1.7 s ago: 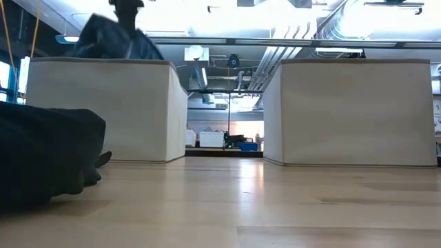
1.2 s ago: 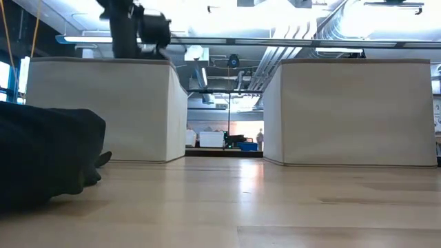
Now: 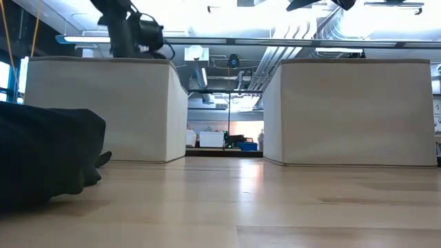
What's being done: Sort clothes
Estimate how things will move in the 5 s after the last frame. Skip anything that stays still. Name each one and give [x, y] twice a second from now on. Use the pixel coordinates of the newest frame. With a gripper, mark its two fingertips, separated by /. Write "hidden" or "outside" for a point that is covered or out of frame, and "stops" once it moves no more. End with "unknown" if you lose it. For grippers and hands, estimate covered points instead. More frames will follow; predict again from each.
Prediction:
black garment: [48, 154] [48, 154] [48, 154] [48, 154] [48, 154] [48, 154] [48, 154] [49, 154] [51, 155] [79, 117] hidden
robot's left gripper: [131, 104]/[137, 102] [148, 68]/[154, 63] [135, 132]/[144, 130] [147, 103]/[155, 99] [157, 19]/[160, 9] outside [41, 59]/[10, 37] outside outside [73, 0]/outside outside
robot's right gripper: outside/[287, 10] [273, 6]/[284, 18] outside/[280, 14] outside/[279, 13] [262, 1]/[271, 13] [257, 7]/[267, 17] [256, 8]/[265, 19] [256, 8]/[265, 19] [256, 8]/[265, 19] [257, 13]/[266, 23] [254, 9]/[263, 20]

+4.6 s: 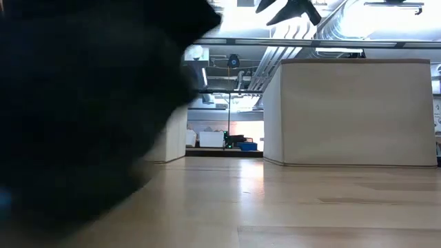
black garment: [86, 107] hidden hidden [155, 12] [119, 35] [119, 65] hidden hidden hidden hidden hidden
robot's left gripper: outside outside outside outside outside [131, 27]/[131, 27] [139, 103]/[139, 103] [145, 106]/[146, 106] [150, 55]/[153, 53] [122, 33]/[123, 29] [101, 78]/[106, 77]
robot's right gripper: [257, 13]/[266, 23] [251, 4]/[260, 16] outside/[254, 3] outside/[254, 3] outside/[255, 3] outside/[255, 2] outside outside outside stops

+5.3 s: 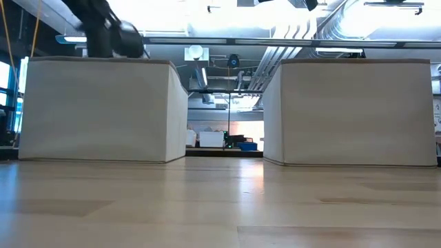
robot's left gripper: [105, 111]/[110, 111] [103, 143]/[106, 144] [113, 88]/[117, 88] [150, 50]/[154, 47] [164, 84]/[168, 81] [156, 118]/[160, 118] [149, 55]/[152, 53] outside outside outside outside

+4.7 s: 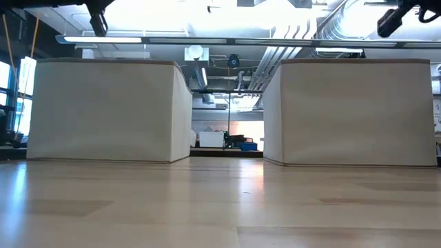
robot's left gripper: outside outside outside outside outside outside [102, 59]/[102, 59] [103, 64]/[103, 64] [100, 49]/[100, 48] stops
robot's right gripper: outside [369, 37]/[369, 37] [364, 46]/[364, 46] [366, 54]/[366, 54] stops

